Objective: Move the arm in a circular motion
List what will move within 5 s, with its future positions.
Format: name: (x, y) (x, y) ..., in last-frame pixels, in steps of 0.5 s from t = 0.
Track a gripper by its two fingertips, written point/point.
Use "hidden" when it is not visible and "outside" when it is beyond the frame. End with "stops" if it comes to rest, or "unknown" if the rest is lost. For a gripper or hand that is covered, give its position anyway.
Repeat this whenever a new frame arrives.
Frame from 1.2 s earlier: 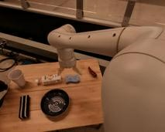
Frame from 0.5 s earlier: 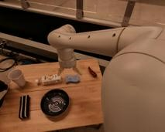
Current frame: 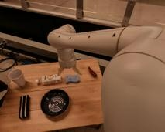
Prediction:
robot's right gripper: (60, 76)/(80, 75) (60, 76)/(80, 75) (60, 76)/(80, 75) (60, 76)/(80, 75) (60, 76)/(80, 75) (61, 75)/(80, 74) (61, 74)/(80, 72) (65, 72)/(76, 71) (75, 64)/(76, 64) (76, 61)/(82, 61) (70, 67)/(87, 67)

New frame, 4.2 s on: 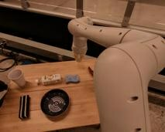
robot's right gripper: (78, 61)/(79, 61) (74, 62)/(84, 63) (68, 68)/(90, 68) (62, 75)/(82, 73) (60, 72)/(84, 70) (65, 72)/(81, 70) (80, 60)/(82, 60) (91, 56)/(94, 56) (84, 61)/(99, 60) (77, 68)/(90, 67) (72, 67)/(84, 66)

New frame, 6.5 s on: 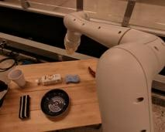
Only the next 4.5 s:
robot's right gripper: (69, 54)/(70, 54) (73, 60)/(74, 60) (76, 64)/(77, 64) (72, 69)/(73, 69) (62, 73)/(71, 71) (51, 73)/(71, 68) (51, 72)/(76, 65) (52, 72)/(76, 67) (53, 77)/(78, 71) (52, 79)/(77, 72)

